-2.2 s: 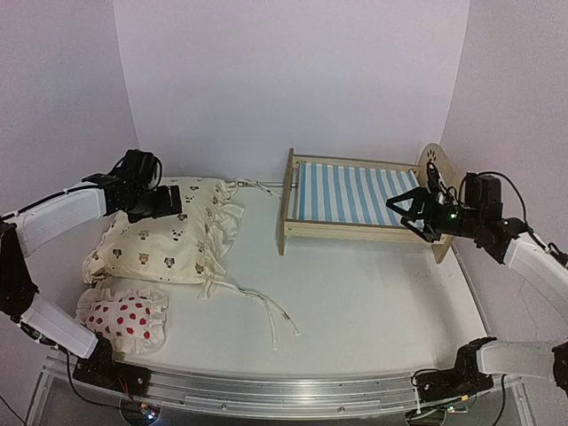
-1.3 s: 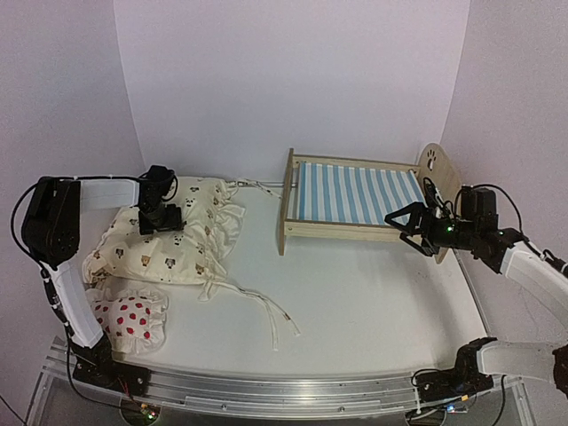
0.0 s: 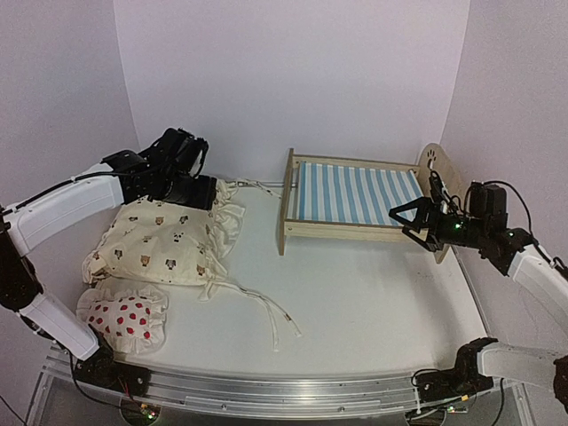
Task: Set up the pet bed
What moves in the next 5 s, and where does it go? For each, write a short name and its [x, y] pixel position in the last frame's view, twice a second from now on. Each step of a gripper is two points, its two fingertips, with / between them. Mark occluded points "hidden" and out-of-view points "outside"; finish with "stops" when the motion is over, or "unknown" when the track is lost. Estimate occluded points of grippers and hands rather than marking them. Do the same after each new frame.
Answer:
cream bear-print ruffled cushion: [167, 233] [167, 233] [168, 232] [211, 235] [260, 260] [257, 285] [257, 291] [256, 298] [264, 296] [290, 280] [297, 280]
robot's left gripper: [190, 192]/[214, 196] [164, 214]/[197, 216] [185, 230]/[192, 231] [217, 199]/[217, 199] [264, 263]/[264, 263] [266, 308]/[266, 309] [263, 318]/[263, 318] [265, 318]/[265, 319] [250, 283]/[281, 318] [220, 275]/[264, 296] [181, 281]/[223, 287]
robot's right gripper: [391, 213]/[403, 230] [390, 214]/[402, 230] [388, 219]/[400, 236] [386, 215]/[398, 233] [389, 200]/[400, 219] [352, 199]/[366, 218] [308, 224]/[327, 234] [306, 246]/[311, 247] [300, 219]/[300, 219] [366, 248]/[366, 248] [375, 279]/[375, 279]

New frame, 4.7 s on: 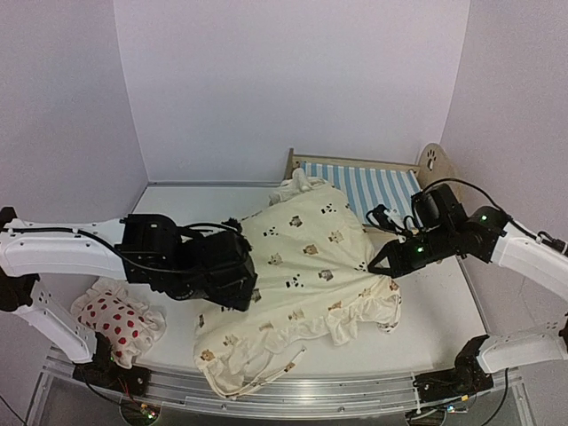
cream bear-print ruffled cushion: [297, 275] [297, 282] [296, 286] [296, 286] [304, 269] [313, 252] [346, 179] [367, 167] [366, 178] [364, 190] [362, 196]
robot's left gripper: [207, 275]/[250, 289] [173, 285]/[214, 288] [177, 297]/[214, 294] [189, 308]/[224, 306] [217, 317]/[230, 317] [247, 267]/[248, 267] [305, 153]/[306, 153] [326, 137]/[326, 137] [317, 149]/[318, 149] [313, 163]/[313, 163] [299, 165]/[315, 164]
robot's right gripper: [370, 267]/[370, 267] [374, 280]/[378, 279] [368, 268]/[395, 260] [352, 253]/[377, 251] [347, 260]/[354, 261] [359, 222]/[359, 222] [404, 154]/[404, 154] [423, 137]/[423, 137] [421, 155]/[421, 155] [419, 174]/[419, 174] [415, 177]/[415, 177]

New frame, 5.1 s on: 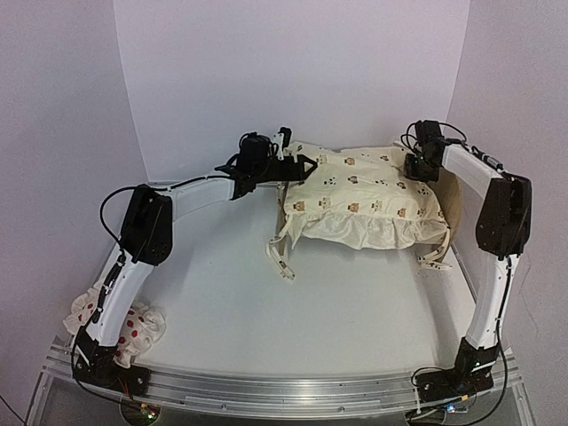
cream bear-print ruffled cushion: [362, 196] [362, 196] [362, 196] [360, 196] [348, 198] [340, 200] [332, 202] [324, 204] [318, 206] [316, 208] [317, 220]
wooden pet bed with striped base: [366, 202] [366, 202] [366, 202] [363, 203] [352, 205] [344, 207] [337, 209] [330, 210] [325, 212] [322, 214] [324, 226]
robot's left gripper: [295, 167]/[315, 165] [265, 156]/[294, 156] [265, 182]/[292, 183] [271, 195]/[295, 195] [244, 205]/[274, 201] [221, 223]/[247, 202] [222, 231]/[247, 205] [213, 232]/[239, 206] [200, 233]/[227, 210] [194, 228]/[224, 210] [180, 222]/[214, 209]
robot's right gripper: [414, 175]/[416, 176] [410, 161]/[430, 167] [432, 150]/[462, 155] [441, 186]/[462, 190] [440, 189]/[443, 190] [422, 194]/[425, 194] [400, 195]/[421, 198] [396, 201]/[418, 205] [397, 205]/[418, 210] [411, 211]/[414, 211] [415, 224]/[419, 224]

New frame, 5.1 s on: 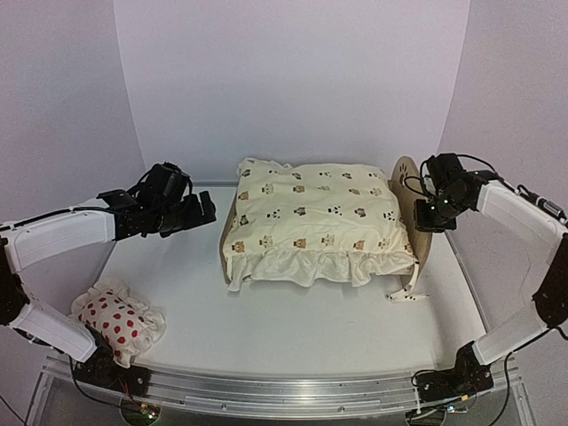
robot's left gripper: [180, 220]/[213, 209] [185, 220]/[219, 216] [183, 229]/[217, 229] [187, 228]/[219, 231] [185, 226]/[216, 229] [170, 230]/[203, 230] [171, 233]/[204, 233] [176, 235]/[207, 235] [177, 233]/[207, 232] [189, 231]/[214, 233] [213, 235]/[229, 241]
robot's right gripper: [417, 226]/[420, 227] [421, 233]/[426, 233] [414, 196]/[445, 200] [364, 180]/[391, 184] [283, 217]/[300, 206] [251, 257]/[256, 236] [242, 270]/[245, 248] [243, 261]/[244, 251] [246, 257]/[246, 257] [256, 236]/[256, 236] [269, 214]/[269, 214]

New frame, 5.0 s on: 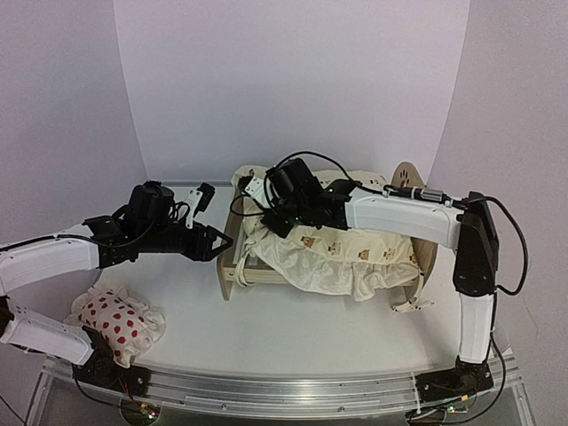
robot's left gripper: [217, 237]/[232, 242] [235, 244]/[245, 250] [240, 253]/[248, 258] [246, 259]/[246, 259] [244, 244]/[244, 244] [239, 214]/[239, 214] [241, 209]/[241, 209] [238, 235]/[239, 235] [237, 254]/[239, 254] [225, 254]/[236, 257] [211, 250]/[225, 254]
robot's right gripper: [271, 211]/[271, 211] [282, 197]/[282, 197] [286, 196]/[286, 196] [286, 196]/[286, 196] [288, 197]/[288, 197] [289, 198]/[289, 198] [290, 202]/[290, 202] [288, 204]/[288, 204] [287, 208]/[287, 208] [279, 224]/[279, 224] [276, 222]/[276, 222]

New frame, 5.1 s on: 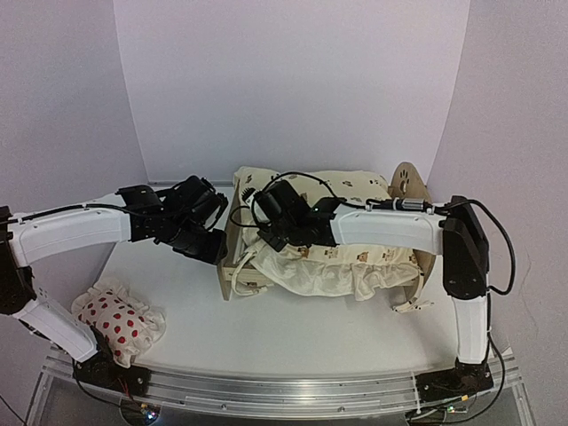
cream bear-print ruffled cushion: [326, 232] [326, 231] [326, 230] [325, 229] [325, 228] [325, 227] [324, 224] [324, 221] [325, 218] [326, 215] [327, 213]
wooden pet bed with striped base: [327, 238] [328, 237] [329, 237] [329, 236] [329, 235] [330, 234] [330, 231] [331, 229] [332, 226] stops
robot's left gripper: [212, 251]/[226, 254] [221, 258]/[228, 260] [225, 252]/[229, 253] [225, 252]/[229, 253] [225, 252]/[229, 253] [225, 252]/[229, 253] [222, 248]/[225, 249] [228, 235]/[232, 236] [228, 233]/[232, 234] [228, 227]/[232, 228] [231, 220]/[235, 221]
robot's right gripper: [275, 223]/[275, 222] [266, 234]/[275, 224] [267, 252]/[281, 236] [273, 318]/[281, 306] [275, 300]/[286, 291] [271, 289]/[282, 282] [267, 287]/[276, 281] [281, 291]/[291, 284] [277, 295]/[287, 288] [261, 285]/[275, 277] [257, 292]/[272, 281]

